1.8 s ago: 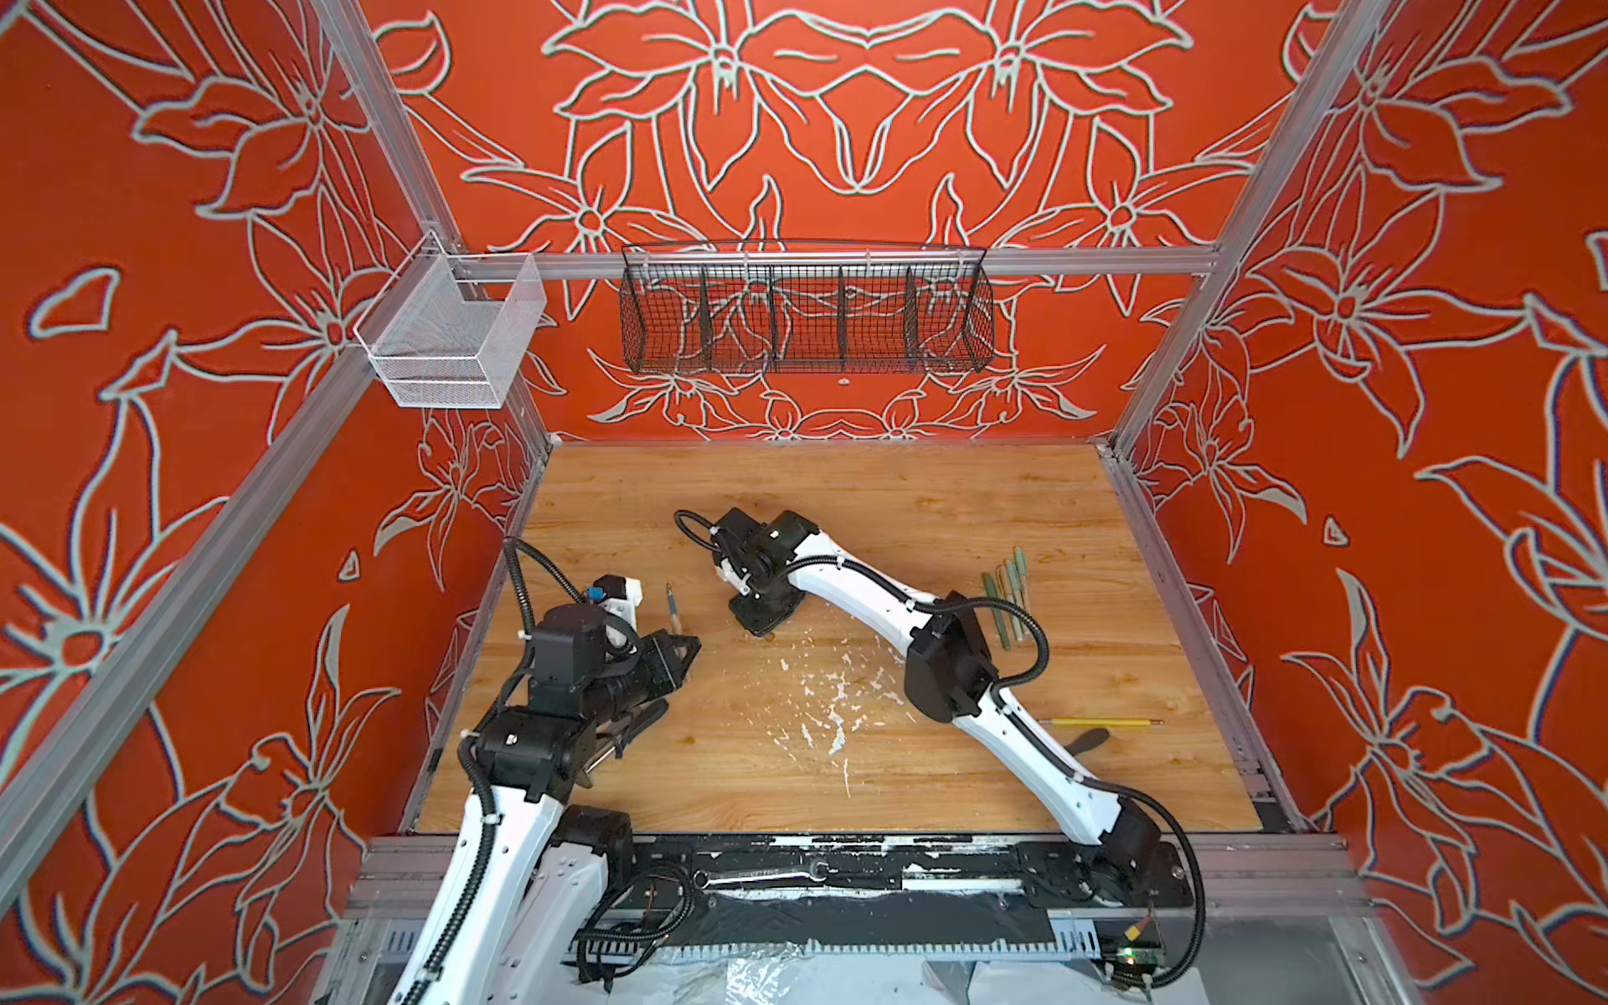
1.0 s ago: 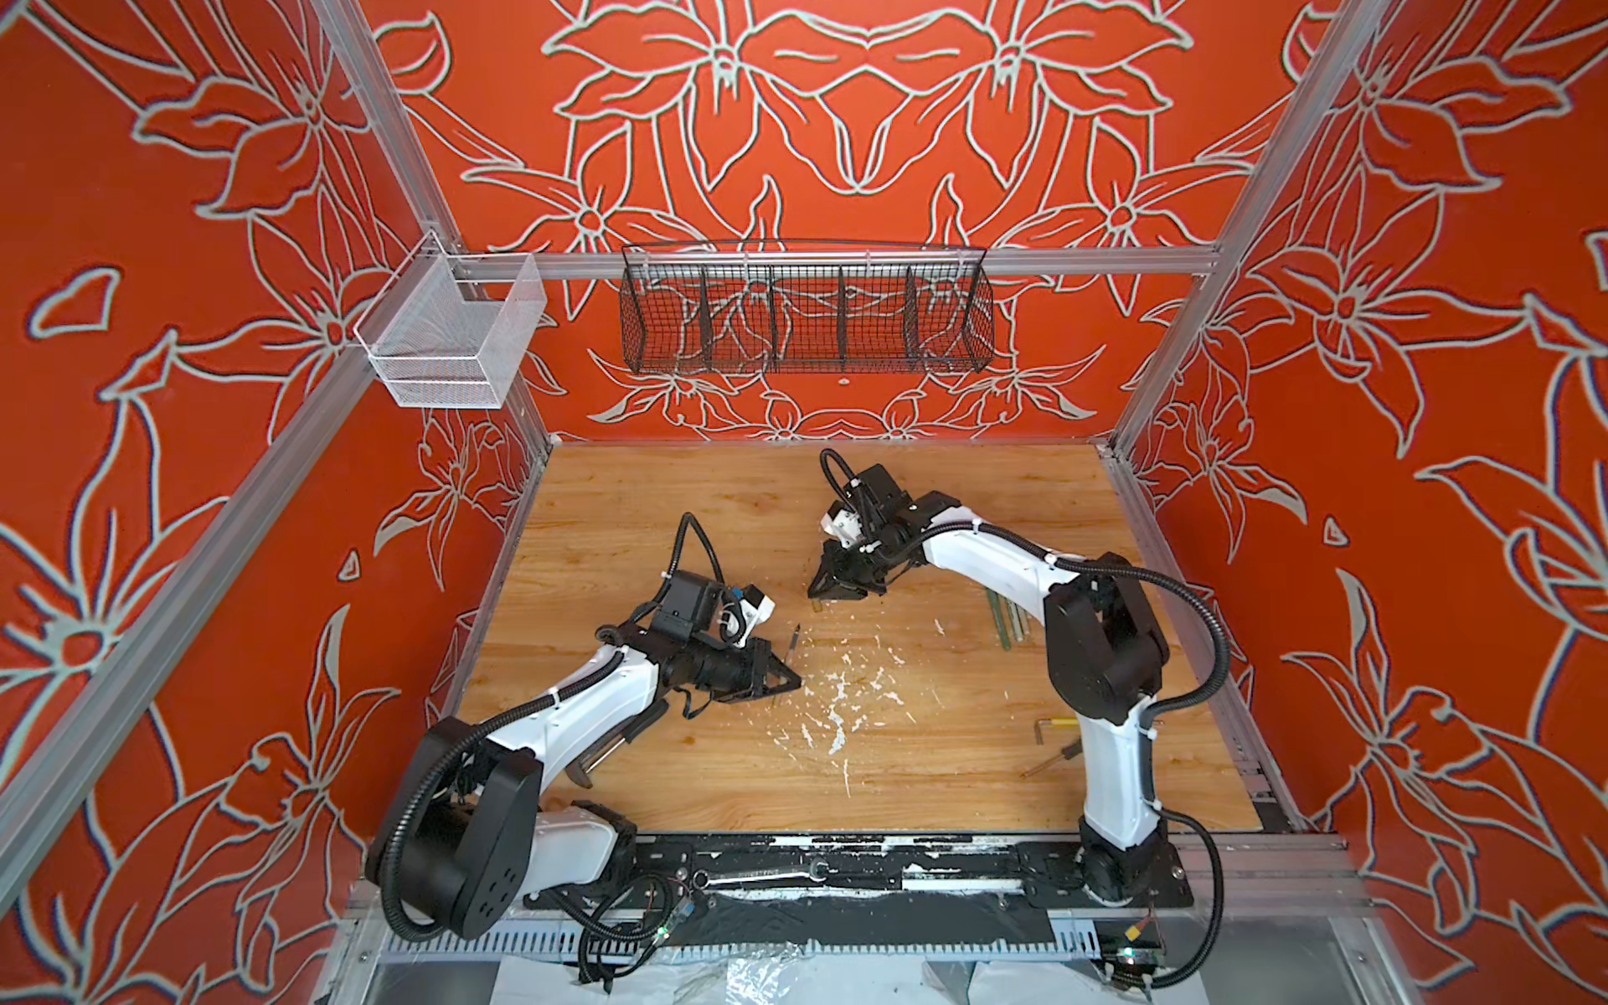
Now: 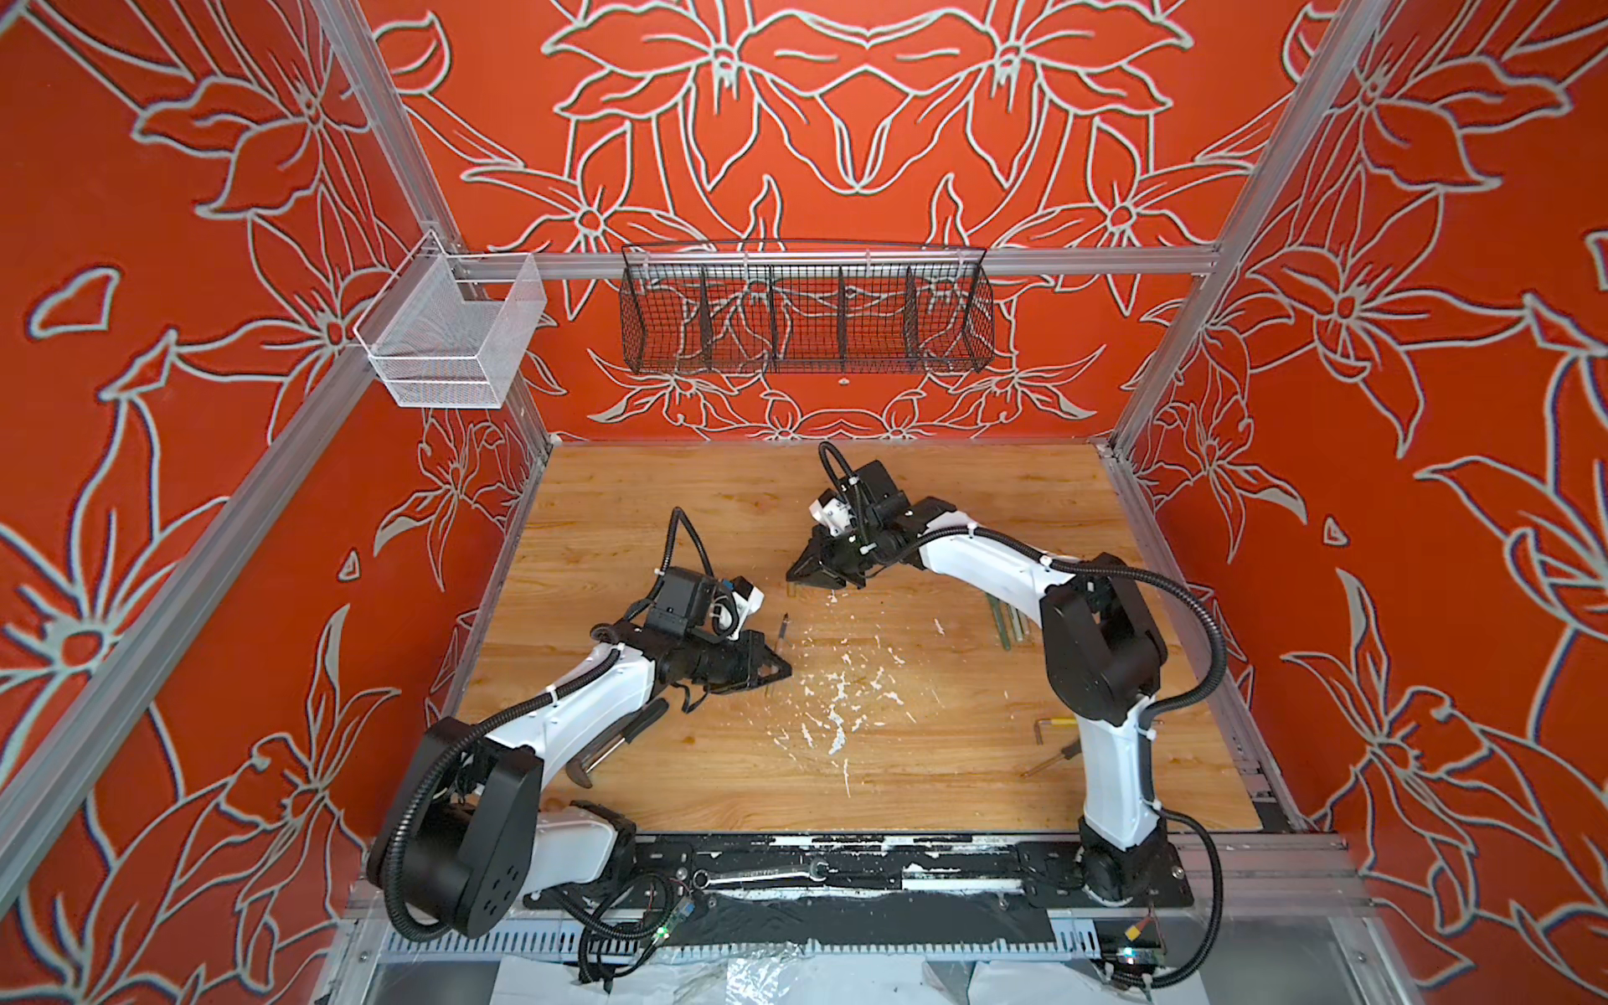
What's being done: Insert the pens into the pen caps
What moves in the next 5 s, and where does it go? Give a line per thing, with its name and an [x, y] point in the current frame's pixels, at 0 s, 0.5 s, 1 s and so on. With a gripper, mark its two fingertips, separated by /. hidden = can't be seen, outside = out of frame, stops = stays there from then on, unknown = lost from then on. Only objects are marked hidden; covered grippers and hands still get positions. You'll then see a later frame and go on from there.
tan pen: [779, 641] [772, 631] [766, 623] [762, 620] [753, 615] [741, 607] [744, 605] [747, 604] [744, 600] [741, 597] [738, 584]
tan pen cap: [791, 578] [782, 581] [772, 582] [765, 580] [755, 577] [747, 578] [750, 558] [749, 546] [741, 553] stops
left gripper: [791, 666]/[789, 673] [786, 659]/[783, 666] [781, 653]/[778, 660] [777, 650]/[775, 657] [768, 644]/[765, 651] [758, 632]/[755, 639] [761, 632]/[759, 639] [764, 634]/[761, 641] [759, 631]/[756, 638] [756, 627]/[754, 635] [756, 615]/[754, 623]
right gripper: [786, 573]/[789, 580] [778, 576]/[781, 583] [769, 577]/[772, 585] [760, 575]/[762, 583] [750, 572]/[753, 580] [742, 575]/[744, 582] [745, 554]/[747, 561] [744, 541]/[747, 549] [736, 548]/[739, 555] stops

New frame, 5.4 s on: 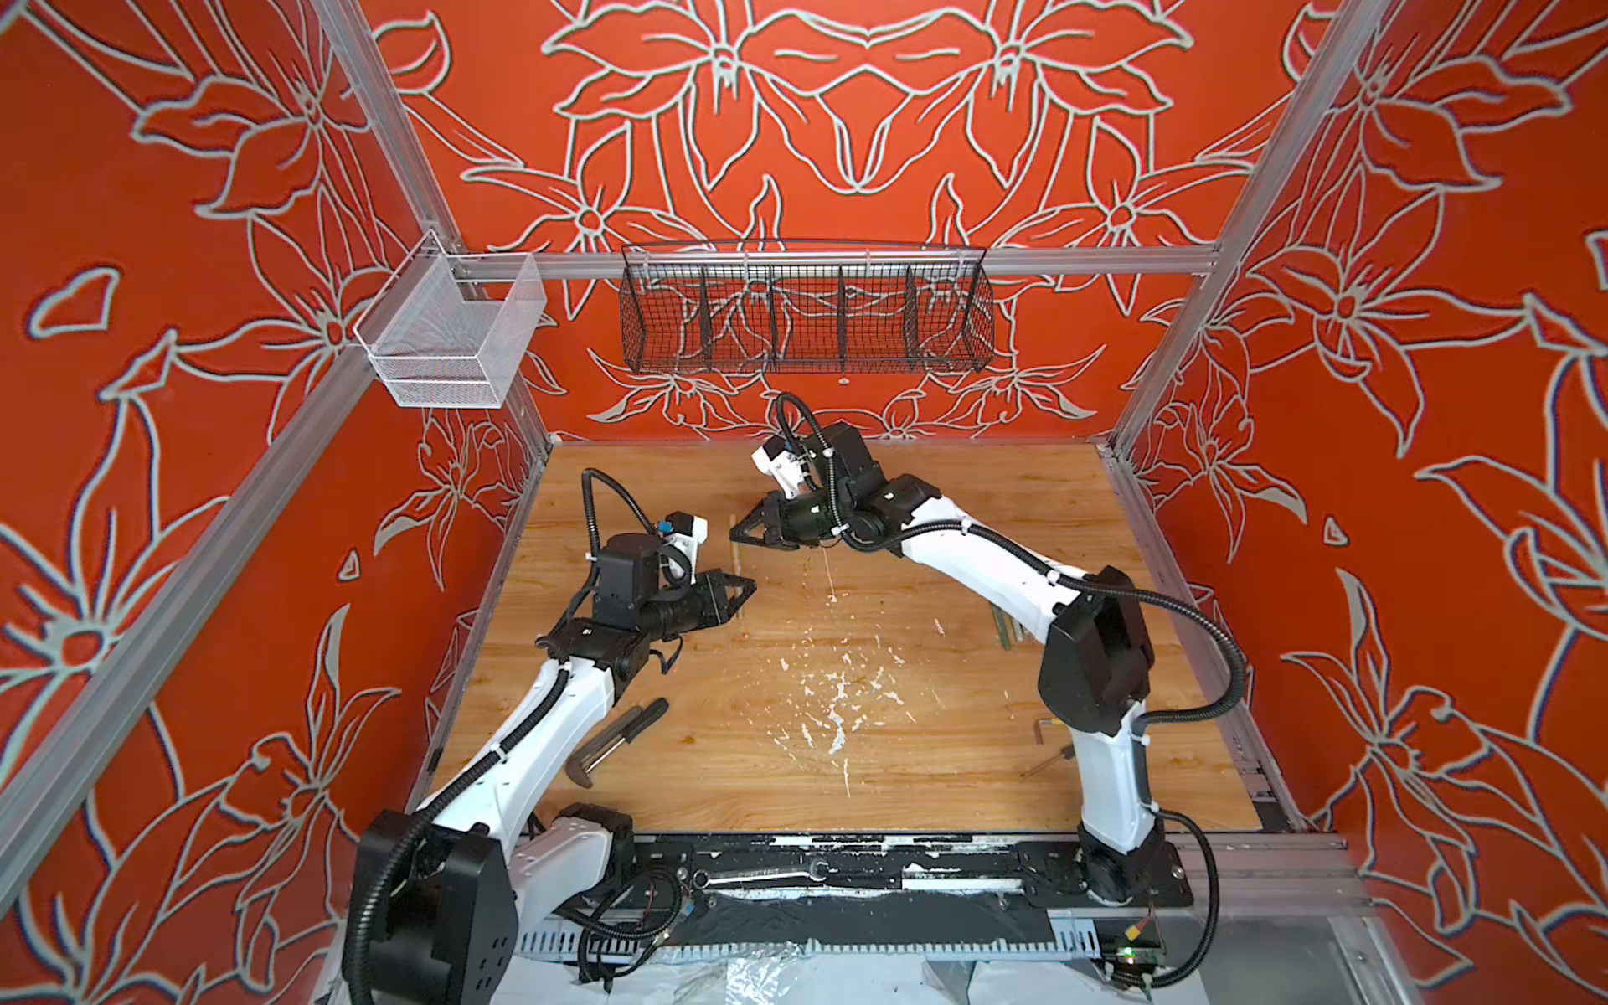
tan pen: [736, 550] [749, 525] [759, 533] [803, 556] [847, 580] [921, 599] [950, 603] stops
tan pen cap: [734, 525] [746, 487] [756, 485] [804, 511] [851, 537] [907, 568] [925, 578] stops
left gripper: [756, 583]/[754, 590] [769, 540]/[766, 548] [779, 535]/[776, 543] [770, 552]/[753, 579] [762, 570]/[729, 616] [723, 579]/[708, 627] [680, 596]/[681, 638] [660, 602]/[666, 643] [661, 593]/[668, 634] [676, 594]/[679, 638] [686, 590]/[691, 636]
right gripper: [729, 530]/[731, 540] [741, 490]/[744, 497] [751, 485]/[754, 492] [799, 511]/[803, 517] [846, 537]/[853, 542] [932, 568]/[956, 565] [963, 553]/[979, 570] [969, 550]/[972, 590] [990, 584]/[992, 626] [1010, 598]/[1010, 636] [1010, 588]/[1008, 628]

